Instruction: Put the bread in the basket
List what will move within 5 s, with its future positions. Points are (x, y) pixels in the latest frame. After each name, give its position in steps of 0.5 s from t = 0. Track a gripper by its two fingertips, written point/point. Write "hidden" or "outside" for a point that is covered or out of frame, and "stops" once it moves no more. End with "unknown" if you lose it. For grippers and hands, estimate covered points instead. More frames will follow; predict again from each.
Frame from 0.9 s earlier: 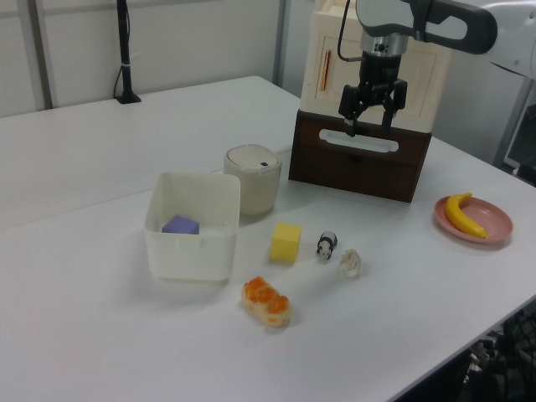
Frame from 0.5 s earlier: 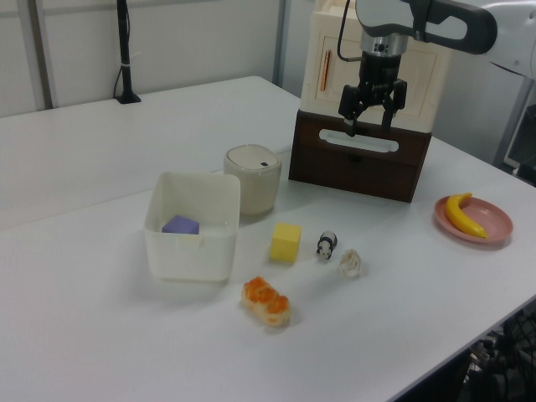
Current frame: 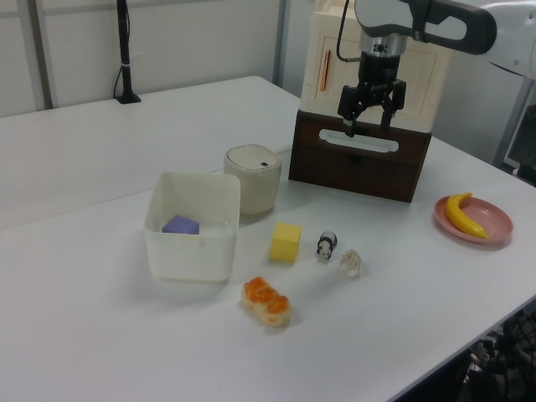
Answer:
orange-topped bread roll: (266, 301) (266, 301) (266, 301) (266, 301) (266, 301) (266, 301) (269, 301) (266, 278) (237, 214) (207, 191) (215, 229)
gripper: (383, 130)/(351, 136) (381, 135)/(350, 143) (362, 159)/(335, 169) (344, 168)/(328, 176) (325, 210)/(304, 227) (296, 257)/(271, 279) (281, 293)/(259, 318) (271, 287)/(264, 296) (253, 196)/(248, 198) (211, 198)/(202, 197) (228, 182)/(189, 180)

